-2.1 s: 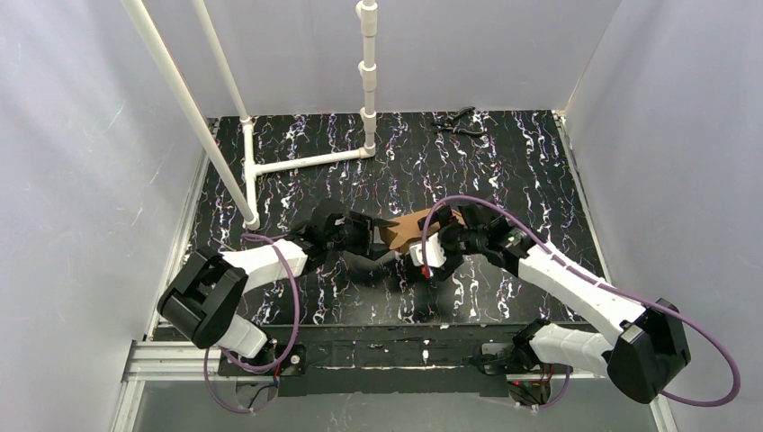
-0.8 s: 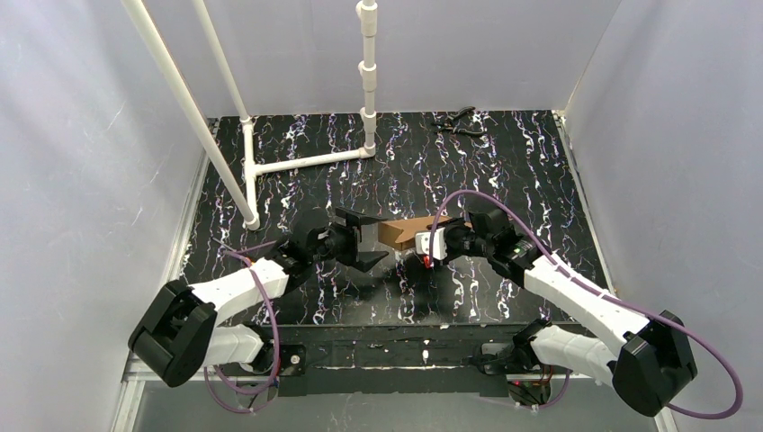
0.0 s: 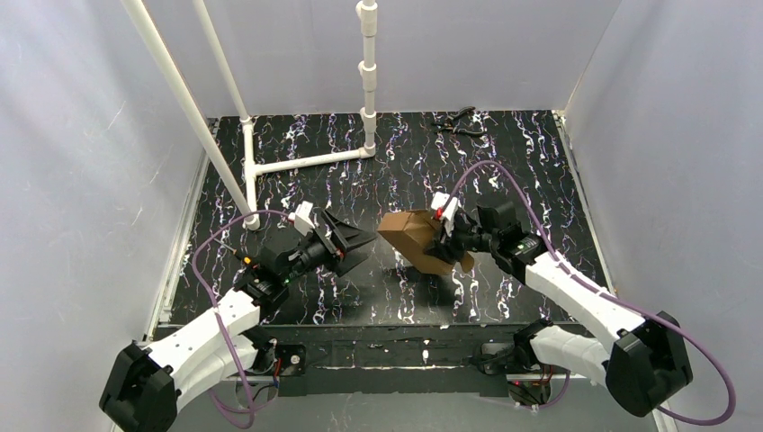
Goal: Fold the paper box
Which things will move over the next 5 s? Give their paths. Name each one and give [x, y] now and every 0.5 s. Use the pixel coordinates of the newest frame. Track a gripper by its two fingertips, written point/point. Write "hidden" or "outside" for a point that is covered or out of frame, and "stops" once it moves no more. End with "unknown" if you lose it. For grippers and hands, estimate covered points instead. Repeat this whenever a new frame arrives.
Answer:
brown cardboard box: [423, 241] [410, 240] [412, 243] [412, 245] [415, 245] [416, 246] [412, 245] [406, 245] [405, 245] [401, 245] [377, 248]
robot's left gripper: [367, 255]/[376, 235] [343, 277]/[368, 263] [340, 279]/[369, 268] [345, 271]/[374, 260] [366, 246]/[394, 241] [372, 248]/[402, 246] [372, 246]/[402, 246] [364, 234]/[393, 239] [360, 220]/[392, 224] [328, 274]/[355, 266] [316, 273]/[346, 267]
robot's right gripper: [423, 249]/[427, 238] [405, 239]/[414, 236] [415, 234]/[430, 237] [427, 238]/[444, 238] [443, 227]/[444, 227] [426, 241]/[426, 241] [421, 248]/[421, 248] [425, 242]/[426, 242] [431, 235]/[432, 234] [414, 254]/[414, 254] [380, 262]/[380, 262]

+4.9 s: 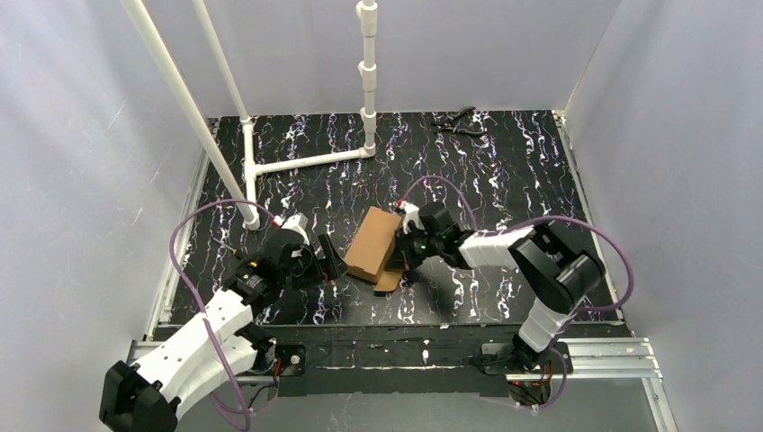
robot's left gripper: [319, 275]/[347, 266] [330, 240]/[361, 247] [349, 221]/[377, 235] [360, 212]/[371, 215] [335, 261]/[336, 261] [344, 275]/[345, 274] [341, 272]/[342, 272] [328, 269]/[333, 267] [350, 243]/[358, 242] [367, 254]/[373, 253] [369, 254]/[375, 253]
robot's right gripper: [386, 265]/[386, 265] [416, 241]/[421, 231] [422, 245]/[431, 233] [431, 234]/[436, 229] [405, 201]/[405, 201] [395, 222]/[395, 222] [408, 233]/[408, 233] [421, 233]/[423, 231] [392, 240]/[392, 240] [394, 244]/[394, 243] [426, 252]/[437, 231]

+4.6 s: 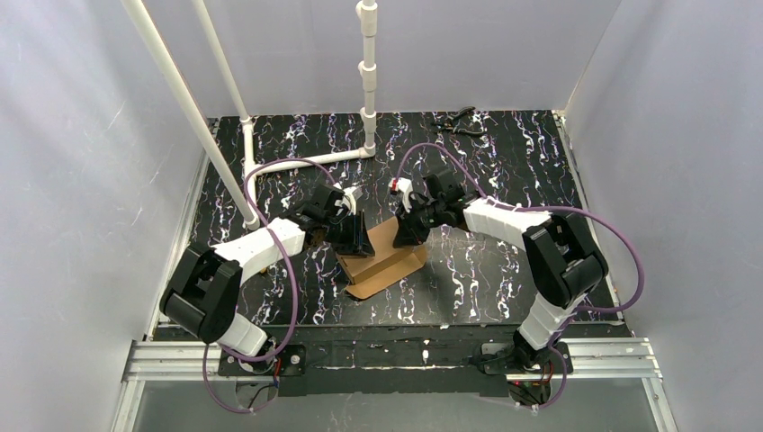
robot's right gripper: [394, 244]/[395, 242] [427, 255]/[440, 236] [429, 258]/[438, 253] [426, 255]/[431, 252] [426, 251]/[426, 251] [422, 246]/[422, 246] [418, 245]/[418, 245] [415, 242]/[415, 242] [413, 238]/[413, 238] stops

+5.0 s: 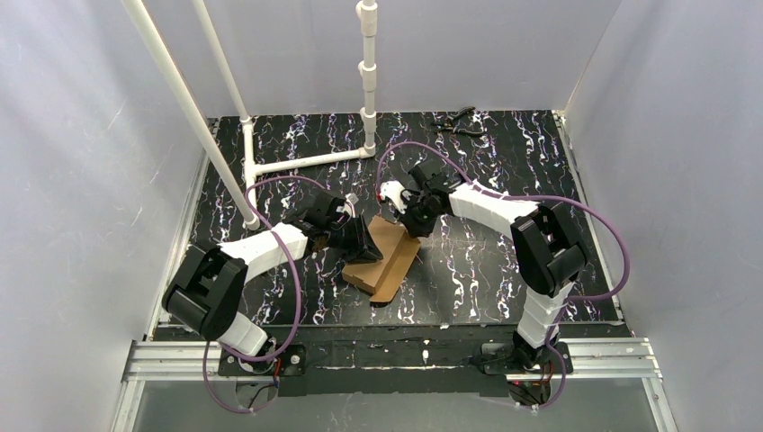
robot's left gripper: [376, 259]/[381, 257] [375, 259]/[381, 256] [375, 259]/[381, 256] [373, 258]/[380, 255] [372, 256]/[383, 252] [360, 237]/[384, 232] [334, 244]/[362, 240] [336, 247]/[363, 247] [340, 247]/[366, 247] [338, 250]/[364, 248] [336, 247]/[361, 242]
robot's right gripper: [410, 236]/[410, 236] [411, 237]/[411, 237] [411, 244]/[413, 237] [421, 247]/[430, 228] [417, 246]/[425, 232] [420, 241]/[427, 228] [418, 243]/[423, 233] [415, 238]/[419, 232] [414, 237]/[415, 234] [416, 241]/[420, 231] [454, 250]/[457, 235]

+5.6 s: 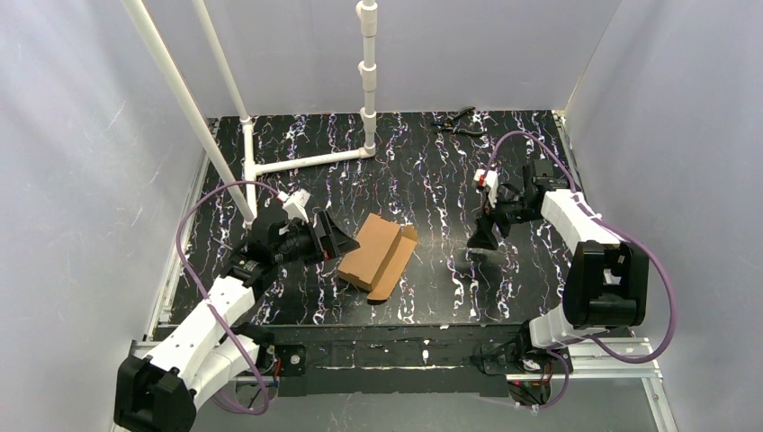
robot's left gripper: [336, 250]/[358, 244] [329, 261]/[353, 258] [330, 257]/[355, 255] [336, 250]/[362, 249] [340, 254]/[362, 251] [344, 249]/[363, 246] [346, 252]/[363, 250] [349, 251]/[365, 250] [351, 252]/[366, 251] stops
robot's right gripper: [467, 244]/[475, 223] [438, 237]/[448, 222] [419, 238]/[426, 228] [413, 236]/[417, 230] [409, 237]/[410, 236] [406, 238]/[406, 238] stops

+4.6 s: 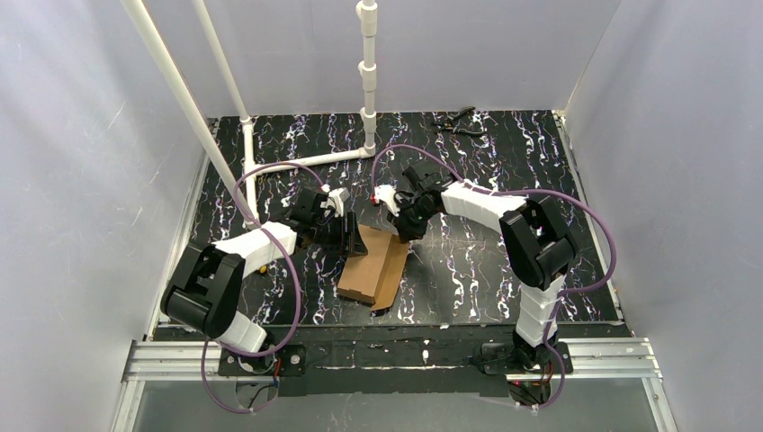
robot's left gripper: [353, 252]/[367, 252] [355, 253]/[368, 252] [356, 253]/[369, 251] [357, 252]/[370, 249] [356, 252]/[372, 248] [337, 236]/[366, 228] [336, 283]/[359, 274] [340, 282]/[364, 276] [343, 275]/[364, 267] stops
robot's right gripper: [401, 241]/[401, 241] [400, 240]/[400, 240] [398, 239]/[398, 238] [397, 245]/[402, 230] [426, 249]/[438, 245] [416, 234]/[425, 219] [425, 302]/[418, 272] [411, 313]/[402, 291] [411, 316]/[401, 293] [443, 299]/[434, 271] [441, 299]/[432, 267]

